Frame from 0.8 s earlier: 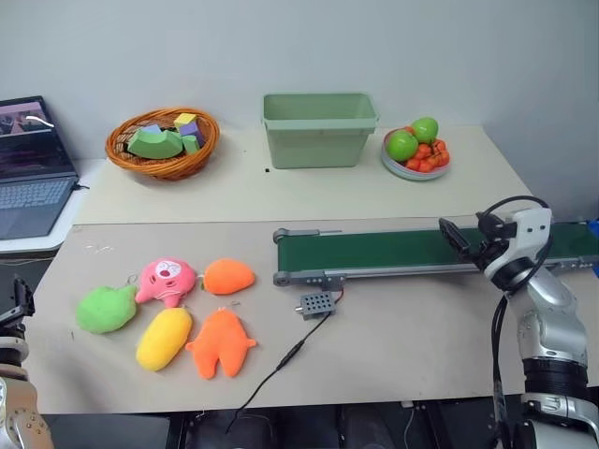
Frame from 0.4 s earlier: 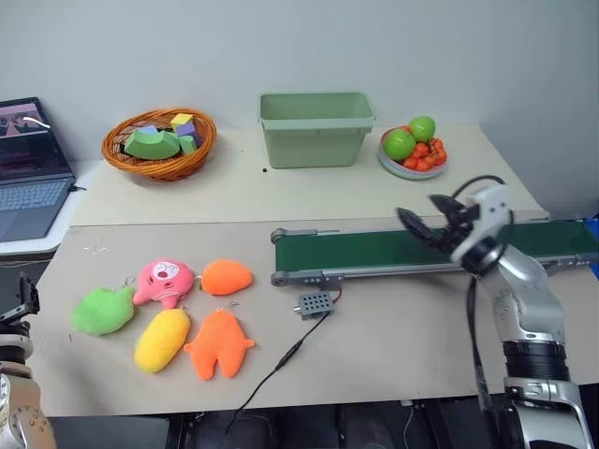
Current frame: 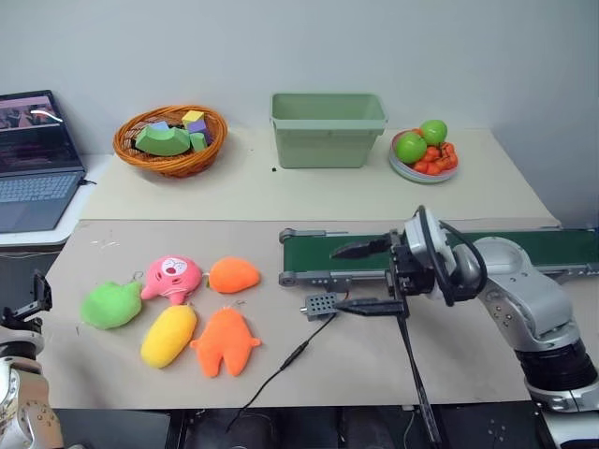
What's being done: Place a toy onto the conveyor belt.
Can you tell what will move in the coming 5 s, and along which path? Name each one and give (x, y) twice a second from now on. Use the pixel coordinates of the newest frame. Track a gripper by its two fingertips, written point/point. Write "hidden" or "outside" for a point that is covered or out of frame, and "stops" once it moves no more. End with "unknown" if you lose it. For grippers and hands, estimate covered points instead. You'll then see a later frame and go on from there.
green plush toy: (111, 305) (110, 305) (111, 305) (112, 304) (138, 305) (137, 299) (110, 277) (186, 207) (298, 209) (309, 230) (316, 242)
pink starfish plush toy: (171, 279) (171, 279) (171, 279) (169, 280) (184, 272) (188, 270) (188, 269) (190, 268) hidden hidden (185, 269)
left gripper: (36, 270)/(0, 274) (95, 305)/(86, 332) (59, 302)/(51, 327) (108, 277)/(100, 317) (134, 284)/(130, 311) (131, 281)/(129, 301) (103, 256)/(102, 276) (188, 188)/(184, 206) (317, 198)/(308, 212) (336, 220)/(323, 237) (344, 232)/(330, 259)
right gripper: (332, 305)/(329, 256) (328, 311)/(324, 263) (328, 311)/(326, 264) (328, 301)/(329, 256) (330, 300)/(331, 254) (330, 298)/(332, 253) (328, 295)/(331, 251) (322, 291)/(328, 249) (320, 288)/(332, 247) (324, 284)/(338, 243) (325, 279)/(339, 239)

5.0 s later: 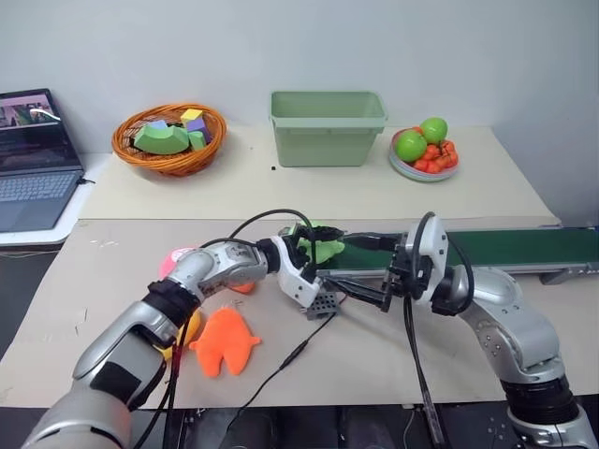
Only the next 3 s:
green plush toy: (316, 242) (341, 249) (390, 245) (449, 244) (496, 242) (538, 239) (564, 238)
left gripper: (344, 232)/(330, 259) (300, 229)/(286, 256) (211, 196)/(157, 199) (138, 216)/(69, 218) (174, 243)/(126, 234) (228, 255)/(197, 231) (238, 267)/(212, 238)
right gripper: (325, 279)/(339, 239) (325, 283)/(342, 241) (330, 279)/(344, 239) (340, 249)/(361, 219) (352, 248)/(372, 219) (357, 265)/(375, 233) (358, 268)/(376, 236)

